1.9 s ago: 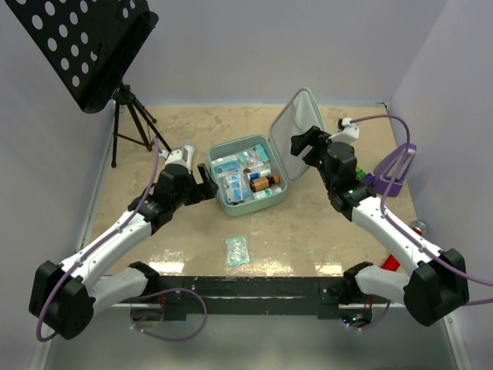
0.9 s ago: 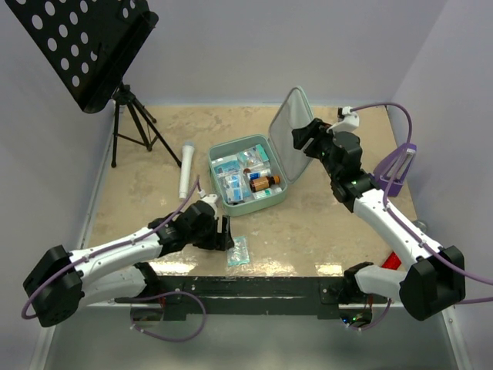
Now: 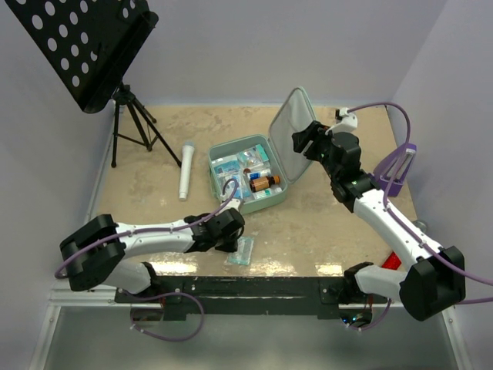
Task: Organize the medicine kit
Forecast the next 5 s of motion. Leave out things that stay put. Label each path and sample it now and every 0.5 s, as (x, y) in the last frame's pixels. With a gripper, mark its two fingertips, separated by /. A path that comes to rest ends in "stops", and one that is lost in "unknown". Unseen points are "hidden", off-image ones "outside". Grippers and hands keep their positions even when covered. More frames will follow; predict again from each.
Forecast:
small clear teal packet: (240, 251) (230, 254) (236, 196) (250, 118) (256, 107) (271, 104) (279, 106) (274, 119) (274, 114) (277, 112) (280, 111)
robot's left gripper: (232, 245)/(236, 246) (224, 245)/(224, 245) (230, 194)/(230, 194) (242, 114)/(242, 114) (249, 102)/(249, 102) (262, 96)/(262, 96) (268, 99)/(268, 99) (267, 108)/(267, 108) (268, 102)/(268, 102) (275, 95)/(275, 95) (278, 97)/(278, 97)
robot's right gripper: (293, 135)/(310, 139) (291, 137)/(309, 141) (283, 141)/(302, 141) (283, 146)/(302, 143) (280, 147)/(299, 144) (282, 145)/(301, 142) (281, 147)/(298, 144) (279, 150)/(296, 147) (278, 150)/(295, 147) (277, 151)/(292, 148) (282, 147)/(295, 148)

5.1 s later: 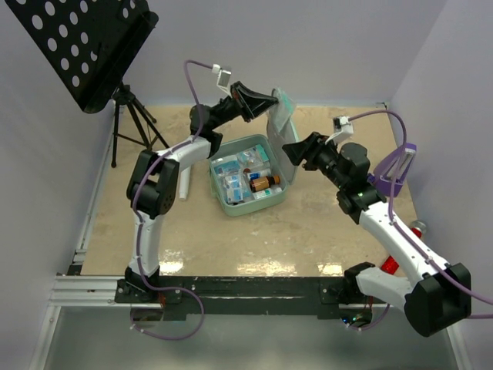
small clear teal packet: (281, 110) (285, 103) (303, 102) (306, 109) (301, 118) (299, 120) hidden hidden hidden hidden hidden
mint green zippered medicine case: (257, 160) (265, 158) (266, 158) (266, 158) (266, 158) (266, 158) (252, 169) (247, 173) (247, 173) (247, 175) (250, 183)
robot's left gripper: (277, 99)/(277, 99) (279, 91)/(279, 91) (299, 85)/(299, 85) (304, 96)/(304, 96) (290, 99)/(296, 111) (223, 79)/(239, 90) (188, 171)/(212, 167) (191, 172)/(213, 168) (206, 203)/(222, 200) (223, 222)/(228, 222) (224, 224)/(227, 224)
robot's right gripper: (284, 146)/(296, 147) (292, 144)/(307, 149) (293, 148)/(310, 152) (294, 149)/(310, 153) (293, 149)/(310, 153) (296, 148)/(314, 152) (250, 164)/(269, 157) (267, 138)/(289, 140) (253, 102)/(271, 105) (245, 128)/(254, 129) (254, 141)/(263, 142)

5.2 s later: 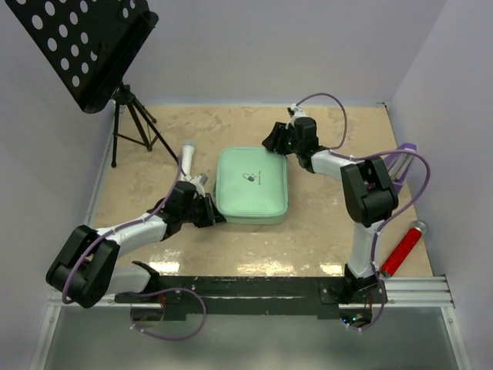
mint green zippered medicine case: (251, 186) (257, 181) (262, 174) (259, 168) (256, 170) (256, 170) (256, 169) (256, 168) (256, 168) stops
robot's left gripper: (222, 219)/(225, 219) (217, 200)/(220, 199) (221, 166)/(224, 165) (214, 140)/(222, 135) (199, 142)/(214, 134) (231, 158)/(245, 153) (234, 164)/(246, 160) (233, 165)/(242, 162) (227, 165)/(237, 163) stops
robot's right gripper: (261, 144)/(271, 144) (280, 154)/(293, 157) (286, 168)/(300, 171) (278, 177)/(293, 179) (267, 189)/(284, 188) (268, 199)/(286, 199) (270, 196)/(289, 198) (292, 186)/(306, 190) (271, 197)/(290, 198) (288, 193)/(301, 195) (287, 182)/(306, 187)

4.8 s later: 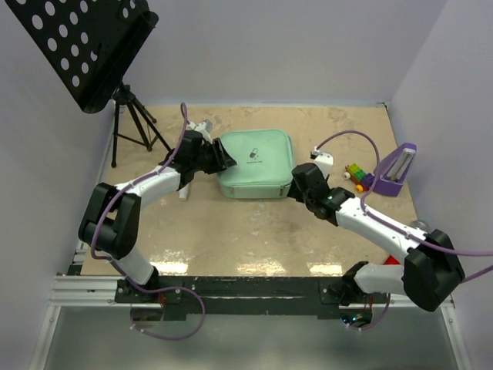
mint green zippered medicine case: (255, 164) (254, 164) (248, 167) (242, 169) stops
robot's left gripper: (226, 165)/(234, 163) (219, 166)/(228, 163) (212, 166)/(222, 163) (199, 167)/(214, 162) (204, 167)/(227, 161) (215, 173)/(238, 171) stops
robot's right gripper: (293, 187)/(306, 191) (284, 169)/(304, 176) (269, 173)/(285, 176) (270, 175)/(289, 178) (266, 178)/(292, 180) (259, 199)/(282, 198) (259, 198)/(282, 199) (279, 186)/(302, 191) (259, 189)/(282, 190) (267, 187)/(289, 190) (270, 185)/(291, 187)

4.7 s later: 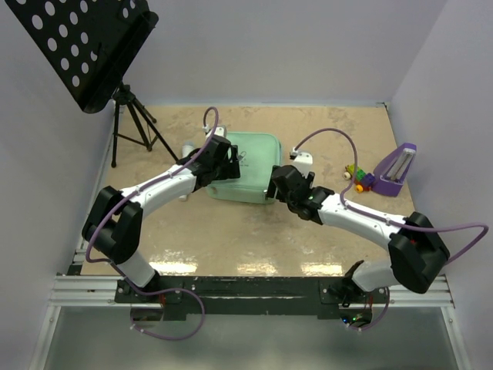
mint green zippered medicine case: (243, 167) (243, 167) (243, 167) (243, 167) (243, 167) (243, 167) (240, 169) (241, 171) (258, 172) (259, 173) (252, 172)
robot's left gripper: (214, 172)/(236, 171) (214, 172)/(236, 171) (214, 172)/(236, 171) (214, 172)/(236, 171) (214, 172)/(236, 171) (212, 174)/(236, 173) (205, 198)/(229, 193) (212, 194)/(232, 188) (226, 181)/(229, 180) (224, 166)/(225, 166) (220, 165)/(220, 165)
robot's right gripper: (273, 186)/(294, 189) (263, 194)/(280, 194) (265, 200)/(276, 199) (265, 196)/(275, 195) (268, 196)/(270, 196) (266, 198)/(269, 198) (238, 207)/(240, 207) (247, 211)/(249, 211) (253, 215)/(255, 215) (267, 222)/(267, 222) (253, 214)/(266, 213)

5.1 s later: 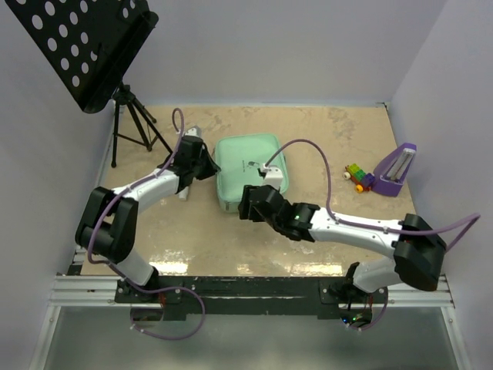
robot's left gripper: (217, 170)/(218, 169) (214, 176)/(214, 176) (211, 179)/(212, 179) (211, 179)/(212, 179) (211, 179)/(212, 179) (211, 179)/(212, 179) (211, 179)/(211, 179) (211, 179)/(211, 179) (212, 180)/(213, 180) (214, 181)/(215, 181) (219, 183)/(220, 182)
robot's right gripper: (239, 207)/(256, 206) (219, 217)/(236, 213) (222, 218)/(234, 217) (224, 216)/(231, 216) (222, 218)/(227, 218) (216, 216)/(235, 215) (219, 215)/(230, 214) (221, 214)/(229, 214) (223, 214)/(228, 215) (229, 215)/(229, 215) (248, 217)/(248, 217)

